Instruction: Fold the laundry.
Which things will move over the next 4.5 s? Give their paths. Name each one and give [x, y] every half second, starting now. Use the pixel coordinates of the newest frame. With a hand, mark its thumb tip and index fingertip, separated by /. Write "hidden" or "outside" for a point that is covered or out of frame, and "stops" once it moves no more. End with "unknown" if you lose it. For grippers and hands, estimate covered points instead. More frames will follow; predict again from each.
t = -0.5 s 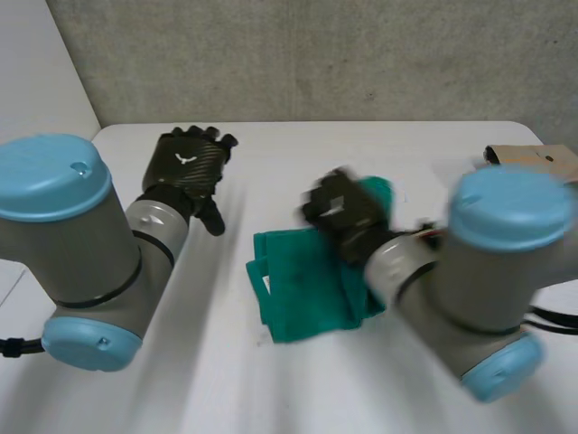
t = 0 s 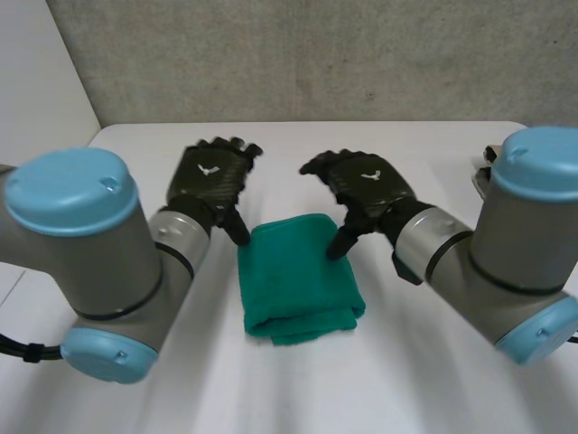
green towel: [297, 280] [298, 281] [299, 281] [299, 281] [296, 273] [286, 248] [313, 232] [441, 206] [528, 83] [545, 165]
left black-gloved robot hand: [244, 241]/[259, 151] [258, 236]/[286, 143] [272, 231]/[312, 136] [276, 241]/[321, 145] [277, 245]/[322, 149] [277, 245]/[321, 151] [275, 244]/[319, 150] [273, 246]/[314, 151] [278, 249]/[319, 152] [283, 259]/[323, 165]
right black-gloved robot hand: [332, 255]/[303, 171] [353, 262]/[323, 178] [373, 269]/[344, 185] [333, 330]/[303, 255] [319, 327]/[290, 256] [304, 277]/[283, 233] [328, 252]/[311, 220] [463, 212]/[447, 179] [562, 98]/[555, 52] outside

